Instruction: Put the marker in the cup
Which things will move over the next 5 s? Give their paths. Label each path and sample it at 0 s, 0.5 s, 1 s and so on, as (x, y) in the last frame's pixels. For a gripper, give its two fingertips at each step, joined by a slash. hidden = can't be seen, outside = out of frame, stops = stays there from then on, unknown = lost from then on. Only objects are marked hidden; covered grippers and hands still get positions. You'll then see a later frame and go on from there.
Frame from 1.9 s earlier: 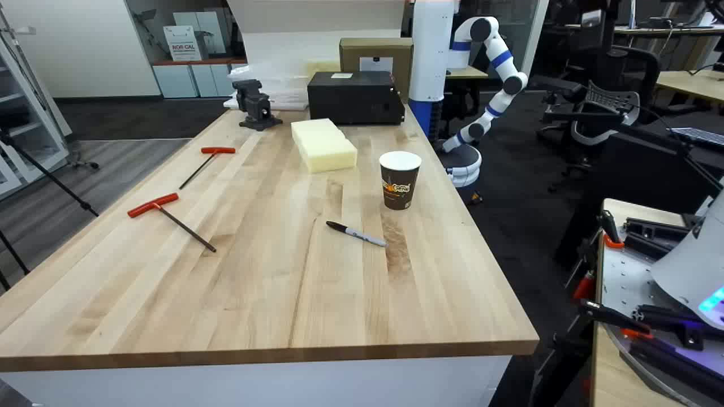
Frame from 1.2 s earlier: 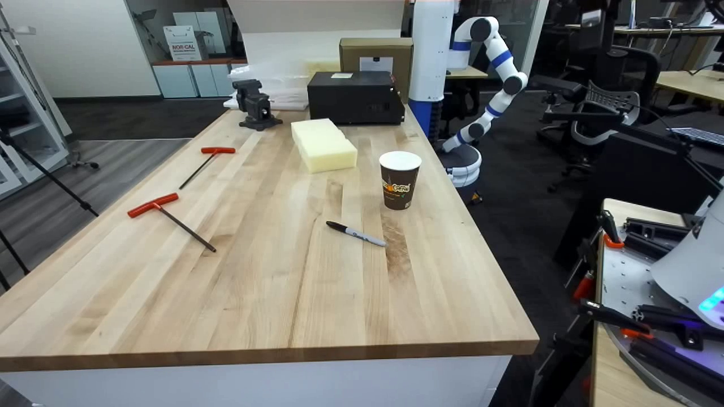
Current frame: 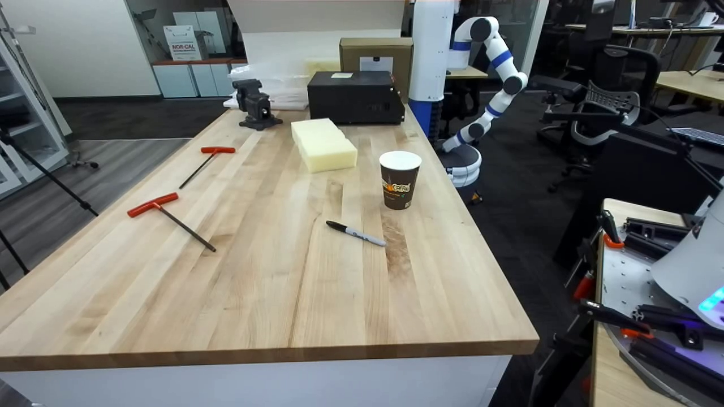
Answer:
gray marker with black cap: (355, 233) (355, 233) (355, 233) (355, 233) (355, 233) (355, 233) (355, 233) (355, 233) (355, 234) (354, 235) (350, 210)
gripper: (597, 46)/(597, 41) (527, 69)/(528, 73) (441, 138)/(431, 161) (380, 173)/(364, 198) (356, 184)/(337, 209) (359, 187)/(341, 213) (365, 201)/(347, 226) (362, 219)/(348, 239) (358, 229)/(352, 238) (356, 233)/(354, 237) (347, 216)/(344, 220)

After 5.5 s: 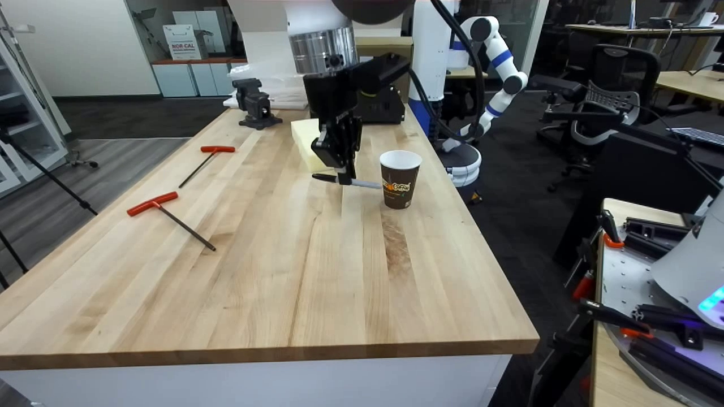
gray marker with black cap: (346, 181) (361, 151) (380, 128) (404, 136) (428, 144) (443, 151) (439, 157) (434, 162) (427, 162) (420, 162) (407, 173)
gripper: (349, 180)/(346, 183) (362, 150)/(359, 152) (381, 127)/(378, 129) (425, 118)/(422, 120) (443, 135)/(441, 138) (442, 152)/(440, 155) (440, 158)/(437, 161) (436, 161)/(433, 163) (430, 158)/(427, 161) (421, 161)/(418, 164) (391, 148)/(382, 154)

